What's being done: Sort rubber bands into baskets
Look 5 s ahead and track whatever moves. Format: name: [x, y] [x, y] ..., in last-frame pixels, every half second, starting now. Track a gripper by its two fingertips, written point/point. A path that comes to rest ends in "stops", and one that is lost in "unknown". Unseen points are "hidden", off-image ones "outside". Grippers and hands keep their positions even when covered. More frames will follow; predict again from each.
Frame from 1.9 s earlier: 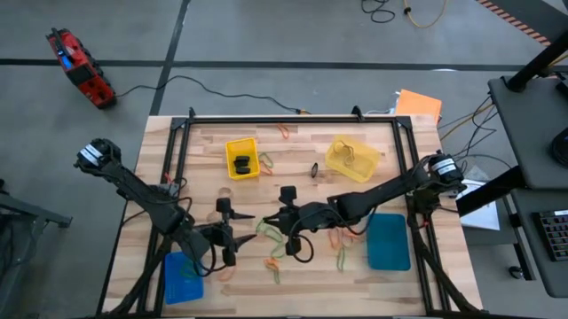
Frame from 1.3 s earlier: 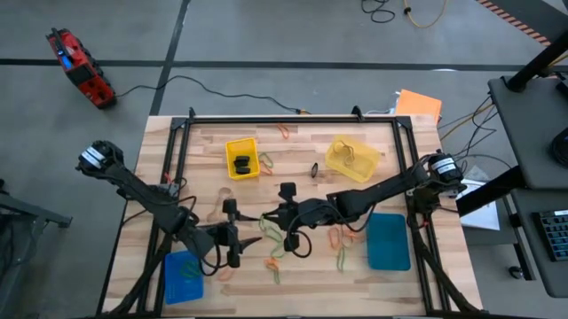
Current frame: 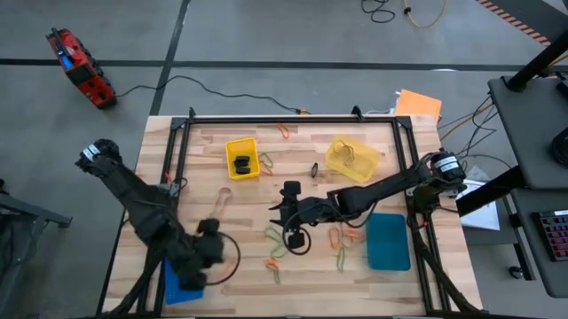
robot's left gripper: [224, 262]/[224, 262] [184, 285]/[184, 285] [177, 277]/[178, 280] [203, 263]/[203, 271] [227, 234]/[226, 240] [231, 237]/[230, 242] [234, 230]/[233, 235] [232, 224]/[232, 229] stops
robot's right gripper: [270, 219]/[269, 210] [270, 215]/[269, 206] [270, 216]/[269, 205] [270, 217]/[270, 205] [272, 223]/[272, 213] [317, 233]/[320, 227] [329, 234]/[332, 230] [325, 240]/[330, 234] [327, 240]/[329, 238] [327, 234]/[327, 234] [336, 230]/[336, 230]

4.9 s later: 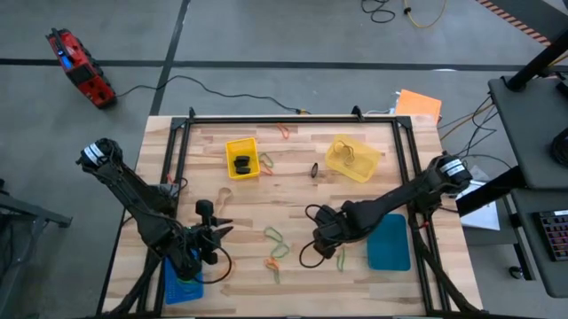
robot's left gripper: [233, 221]/[233, 226] [234, 218]/[234, 223] [234, 218]/[234, 223] [234, 217]/[235, 222] [244, 197]/[245, 202] [250, 175]/[251, 180] [258, 190]/[258, 195] [249, 197]/[249, 202] [241, 187]/[241, 192] [225, 199]/[227, 203] [218, 200]/[221, 208]
robot's right gripper: [329, 232]/[329, 232] [364, 223]/[364, 223] [392, 229]/[392, 229] [386, 228]/[390, 225] [326, 215]/[328, 209] [328, 189]/[329, 186] [326, 176]/[327, 173] [318, 179]/[319, 176] stops

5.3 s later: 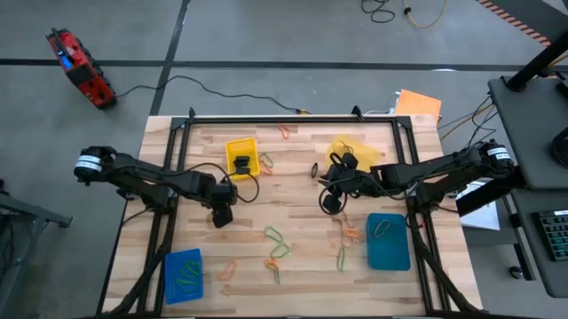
long tan rubber band: [219, 206] [218, 206] hidden [266, 211] [270, 200] [270, 199] [294, 186] [318, 173] hidden [355, 159] [356, 162]
robot's left gripper: [220, 201]/[224, 209] [222, 202]/[225, 207] [237, 208]/[237, 209] [261, 202]/[261, 202] [265, 191]/[265, 191] [264, 190]/[264, 190] [264, 187]/[264, 193] [251, 174]/[252, 187] [246, 174]/[248, 186] [242, 180]/[244, 193] [238, 185]/[240, 197]
robot's right gripper: [318, 181]/[319, 178] [318, 181]/[319, 178] [318, 181]/[319, 179] [296, 191]/[296, 187] [275, 204]/[277, 190] [261, 201]/[264, 187] [265, 193]/[265, 193] [294, 161]/[294, 161] [334, 135]/[334, 135] [348, 141]/[349, 141] [341, 144]/[348, 137]

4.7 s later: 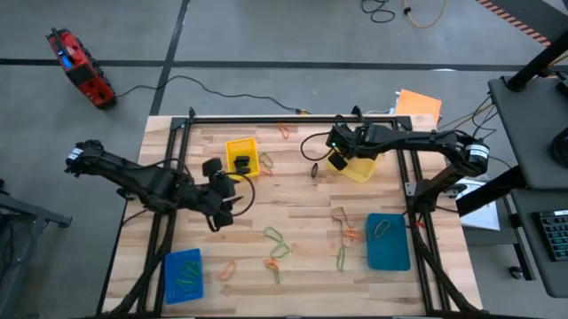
green rubber band: [273, 235] [273, 235] [273, 235] [273, 235] [273, 235] [273, 235] [272, 233] [257, 235] [222, 244] [193, 269] [191, 270]
robot's left gripper: [240, 183]/[243, 195] [237, 186]/[239, 198] [252, 201]/[252, 214] [258, 207]/[257, 219] [269, 220]/[267, 231] [271, 221]/[270, 232] [270, 228]/[270, 228] [264, 224]/[264, 224] [223, 238]/[223, 238] [181, 264]/[181, 264] [181, 260]/[181, 261]
robot's right gripper: [346, 146]/[349, 143] [336, 147]/[344, 139] [323, 178]/[329, 168] [321, 199]/[325, 188] [319, 204]/[322, 193] stops

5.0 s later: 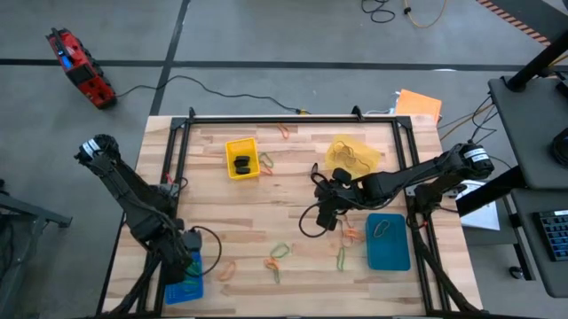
robot's left gripper: [181, 260]/[181, 261] [188, 252]/[188, 260] [215, 234]/[214, 242] [218, 232]/[216, 241] [217, 231]/[215, 239] [219, 228]/[217, 236] [220, 227]/[218, 235] [220, 227]/[218, 235] [222, 227]/[221, 234] [228, 234]/[227, 242] [239, 234]/[239, 246]
robot's right gripper: [316, 205]/[319, 194] [316, 208]/[320, 198] [325, 249]/[332, 241] [336, 264]/[345, 256] [333, 275]/[341, 267] [338, 273]/[346, 264] [338, 273]/[346, 264] [340, 270]/[342, 268] [332, 266]/[332, 266] [300, 252]/[300, 252] [269, 234]/[269, 234]

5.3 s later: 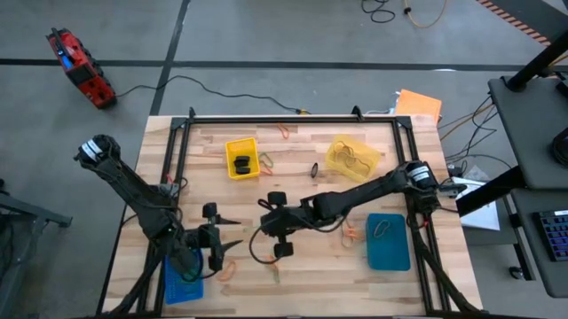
green rubber band: [259, 231] [249, 227] [248, 227] [223, 248] [199, 270] [187, 275] [185, 273] [185, 273] hidden [185, 273] [185, 273]
robot's left gripper: [241, 224]/[242, 239] [244, 216]/[247, 231] [245, 228]/[245, 229] [244, 234]/[244, 234] [208, 265]/[208, 265] [171, 275]/[171, 275] [173, 269]/[173, 276] [198, 256]/[198, 268] [230, 239]/[228, 248] [241, 221]/[239, 227] [240, 199]/[240, 206]
robot's right gripper: [262, 228]/[262, 228] [256, 225]/[256, 225] [254, 225]/[254, 225] [256, 232]/[256, 225] [267, 232]/[265, 219] [267, 232]/[265, 219] [267, 232]/[265, 219] [277, 232]/[276, 220] [293, 244]/[295, 232] [283, 218]/[285, 206] [270, 172]/[275, 162]

